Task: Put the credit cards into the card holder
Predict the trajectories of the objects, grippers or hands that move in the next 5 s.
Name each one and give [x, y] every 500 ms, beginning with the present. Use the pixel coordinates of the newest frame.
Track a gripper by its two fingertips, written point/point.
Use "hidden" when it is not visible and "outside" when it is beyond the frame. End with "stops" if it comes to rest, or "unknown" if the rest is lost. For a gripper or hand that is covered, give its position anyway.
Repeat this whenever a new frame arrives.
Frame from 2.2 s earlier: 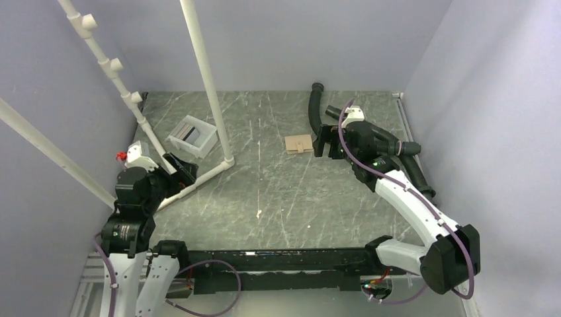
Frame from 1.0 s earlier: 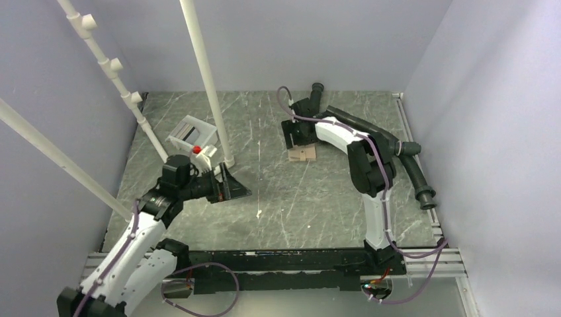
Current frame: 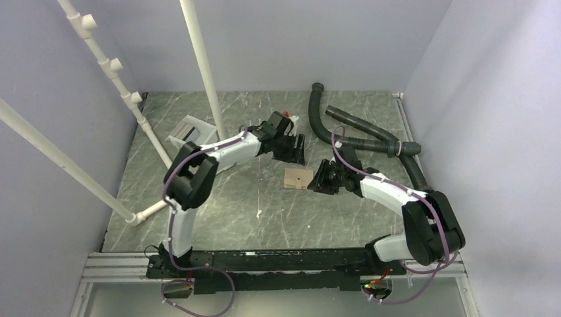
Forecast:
tan card holder: [298, 179] [296, 181] [294, 183] [294, 183] [294, 184] [295, 185] [297, 186] [298, 188] stops
robot's left gripper: [290, 162]/[304, 164] [281, 188]/[291, 188] [279, 192]/[284, 191] [288, 182]/[288, 182] [285, 183]/[285, 183] [283, 186]/[283, 186] [276, 180]/[286, 178] [293, 190]/[293, 190] [289, 189]/[299, 186] [285, 184]/[304, 183] [274, 180]/[293, 178]
robot's right gripper: [309, 186]/[314, 189] [301, 176]/[307, 178] [298, 182]/[310, 181] [293, 177]/[302, 176] [297, 180]/[298, 180] [305, 181]/[305, 181] [303, 181]/[303, 181] [303, 182]/[303, 182] [316, 186]/[316, 186] [312, 179]/[312, 179] [308, 174]/[308, 174]

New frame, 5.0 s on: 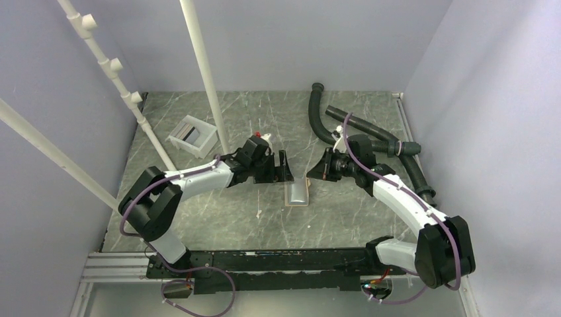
tan card holder: [298, 191] [307, 191] [307, 191] [307, 191] [309, 192] [309, 192] [311, 192] [314, 189] stops
robot's left gripper: [274, 181]/[293, 179] [278, 189]/[292, 188] [277, 189]/[284, 188] [280, 190]/[285, 188] [277, 191]/[285, 189] [289, 184]/[294, 183] [297, 186]/[297, 186] stops
robot's right gripper: [309, 174]/[309, 174] [326, 185]/[340, 186] [291, 182]/[312, 176] [288, 191]/[310, 185] [296, 189]/[309, 188] [300, 186]/[309, 188] [305, 186]/[315, 189] [328, 179]/[350, 183] [300, 183]/[317, 179] [302, 191]/[318, 185] [306, 186]/[323, 182]

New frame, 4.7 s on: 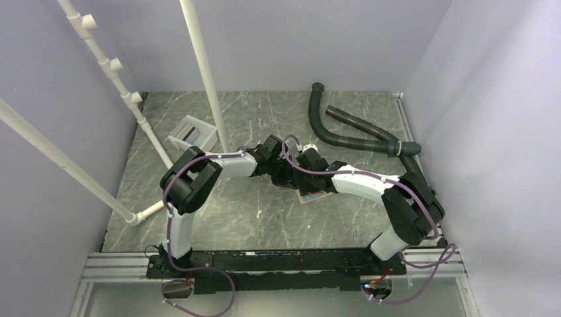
robot's left gripper: [296, 188]/[296, 188] [296, 188]/[296, 188] [296, 188]/[296, 188] [297, 188]/[297, 188] [296, 188]/[296, 188] [292, 189]/[293, 189] [294, 190]/[294, 190] [282, 187]/[295, 188] [239, 189]/[259, 192] [172, 183]/[197, 170] [158, 129]/[183, 124]
robot's right gripper: [304, 189]/[319, 184] [307, 184]/[325, 180] [311, 182]/[331, 179] [308, 184]/[329, 180] [304, 184]/[326, 179] [307, 179]/[322, 176] [304, 192]/[310, 192] [307, 180]/[325, 179] [307, 179]/[325, 177] stops

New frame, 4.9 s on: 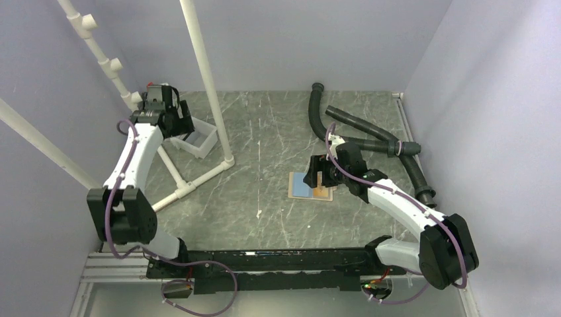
silver card with black stripe: [192, 135] [192, 135] [192, 135] [192, 135] [191, 135] [189, 134] [187, 134] [185, 133] [179, 131] [174, 132] [234, 166]
robot's left gripper: [161, 137]/[187, 130] [166, 126]/[189, 127] [173, 127]/[196, 131] [174, 132]/[194, 136] [175, 130]/[190, 134] [179, 130]/[187, 132] [182, 131]/[186, 132] [184, 131]/[185, 131] [186, 127]/[186, 127] [170, 127]/[170, 127] [230, 163]/[230, 163]
robot's right gripper: [305, 179]/[322, 177] [299, 184]/[316, 180] [298, 184]/[316, 180] [298, 184]/[316, 180] [298, 184]/[316, 180] [298, 184]/[316, 180] [298, 184]/[316, 180] [298, 184]/[316, 180] [298, 184]/[316, 180] [298, 186]/[316, 181] [276, 193]/[286, 186]

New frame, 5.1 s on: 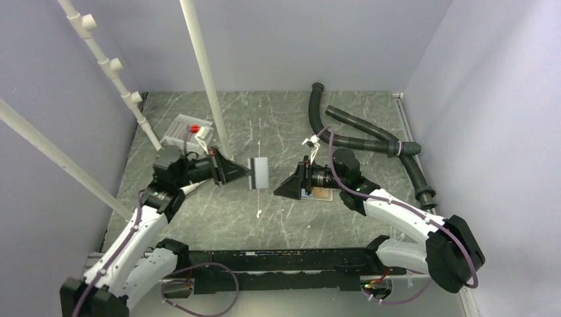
silver card with black stripe: [258, 173] [281, 170] [308, 182] [319, 188] [319, 190] [318, 189] [316, 186] [314, 183] stops
robot's left gripper: [251, 171]/[251, 171] [274, 168]/[274, 168] [286, 175]/[294, 176] [306, 189]/[306, 189] [302, 188]/[302, 188] [303, 189]/[303, 189] [303, 189]/[303, 189] [303, 189]/[303, 189] [296, 189]/[298, 189] [289, 188]/[289, 188] [290, 188]/[290, 188]
robot's right gripper: [274, 191]/[281, 184] [285, 175]/[285, 174] [318, 175]/[318, 175] [322, 192]/[322, 192] [321, 192]/[321, 192] [319, 191]/[319, 191] [317, 188]/[317, 188] [315, 185]/[315, 185] [312, 185]/[316, 187] [306, 184]/[320, 185] [304, 183]/[318, 184]

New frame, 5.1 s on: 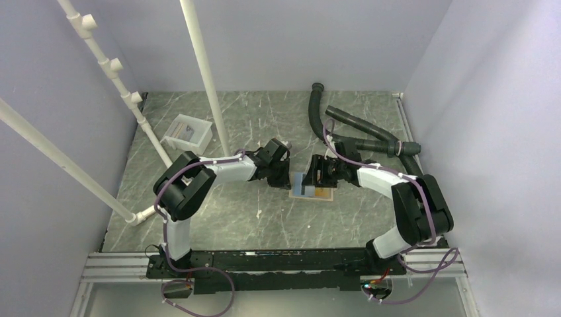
robot's left gripper: [290, 188]/[290, 188] [291, 188]/[291, 188] [293, 188]/[294, 188] [296, 187]/[298, 186] [293, 186]/[299, 185] [294, 186]/[300, 186] [293, 187]/[300, 186] [294, 186]/[300, 186] [301, 188]/[307, 187] [319, 189]/[328, 189] [257, 186]/[271, 191]
robot's right gripper: [302, 184]/[314, 185] [304, 186]/[316, 187] [309, 188]/[311, 189] [308, 187]/[308, 187] [308, 187]/[308, 187] [308, 187]/[308, 187] [308, 187]/[308, 187] [308, 187]/[308, 187] [309, 186]/[312, 186] [346, 158]/[354, 160] [313, 170]/[324, 169]

